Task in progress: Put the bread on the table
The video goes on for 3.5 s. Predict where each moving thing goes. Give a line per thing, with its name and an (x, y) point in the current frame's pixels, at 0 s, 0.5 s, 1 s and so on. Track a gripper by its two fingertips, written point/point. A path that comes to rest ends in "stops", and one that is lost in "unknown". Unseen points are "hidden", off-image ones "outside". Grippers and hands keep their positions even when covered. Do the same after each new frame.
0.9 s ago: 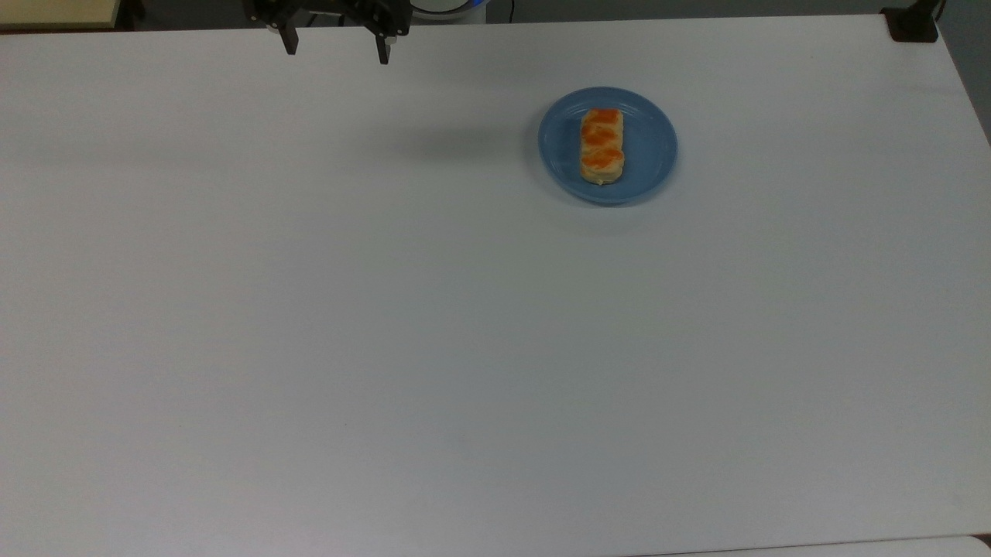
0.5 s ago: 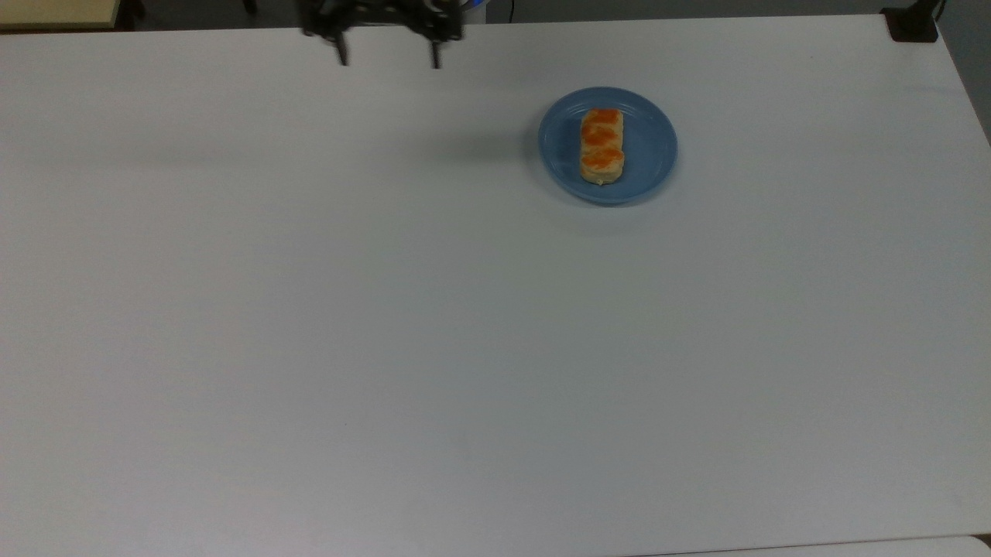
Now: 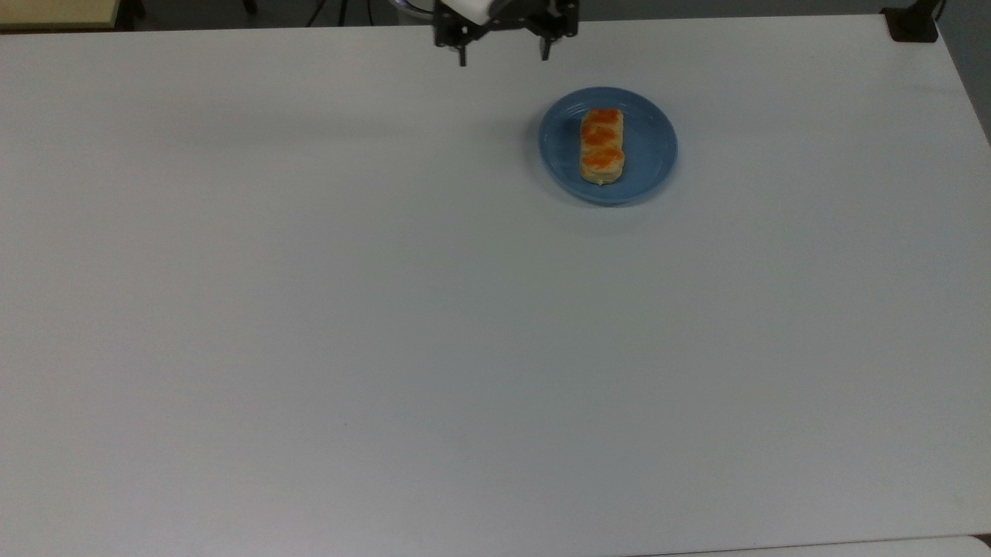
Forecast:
golden bread loaf: (602, 145) (602, 145) (602, 145) (591, 143) (527, 116) (331, 120) (232, 148) (211, 153)
gripper: (464, 62)/(543, 56) (555, 96)/(625, 98) (594, 140)/(658, 145) (612, 162)/(640, 164) (545, 120)/(560, 119) (315, 125)/(335, 124) (234, 155)/(256, 156) (189, 159)/(244, 162)

